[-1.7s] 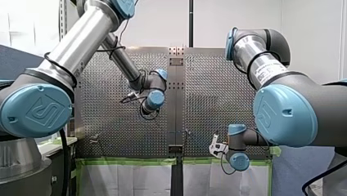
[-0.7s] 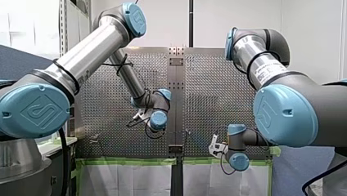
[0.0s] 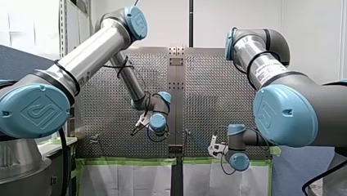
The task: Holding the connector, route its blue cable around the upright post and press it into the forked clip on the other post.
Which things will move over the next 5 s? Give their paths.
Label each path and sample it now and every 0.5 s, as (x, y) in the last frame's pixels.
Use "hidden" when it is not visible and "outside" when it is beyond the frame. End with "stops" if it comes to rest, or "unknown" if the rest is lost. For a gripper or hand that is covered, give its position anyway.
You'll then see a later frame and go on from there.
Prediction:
blue cable with connector: (180, 133) (176, 134) (172, 134) (168, 135) (167, 135) (167, 136) stops
robot's left gripper: (162, 131) (167, 138) (178, 136) (178, 136) (176, 135) (172, 138) (177, 142) (180, 141) (178, 140) stops
robot's right gripper: (224, 148) (221, 148) (219, 149) (215, 146) (211, 146) stops

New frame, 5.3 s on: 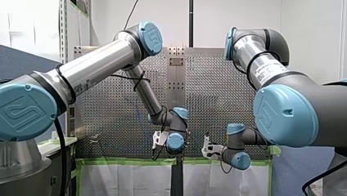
robot's left gripper: (178, 140) (179, 140) (182, 142) (182, 147) (183, 145) (182, 143) (182, 141) stops
robot's right gripper: (209, 147) (213, 147) (214, 147) (215, 150) (220, 153) (220, 144) (220, 136) (219, 135) (218, 134) stops

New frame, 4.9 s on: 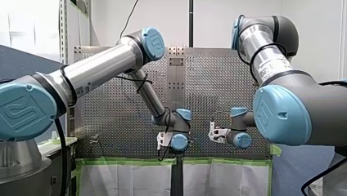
robot's left gripper: (181, 139) (183, 138) (183, 136) (181, 135) (180, 133) (179, 132) (176, 133) (176, 134) (180, 135) (179, 136) (180, 133)
robot's right gripper: (219, 132) (219, 130) (219, 130) (221, 128) (222, 125) stops

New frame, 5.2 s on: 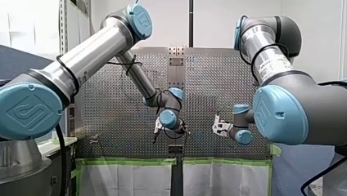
robot's left gripper: (183, 129) (185, 129) (184, 131) (182, 130) (177, 137) (181, 135) (181, 136) (181, 139) (179, 138) (171, 124) (165, 116)

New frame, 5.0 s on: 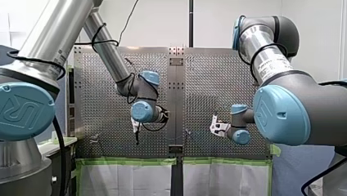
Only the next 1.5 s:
robot's left gripper: (165, 116) (157, 112) (155, 97) (155, 96)

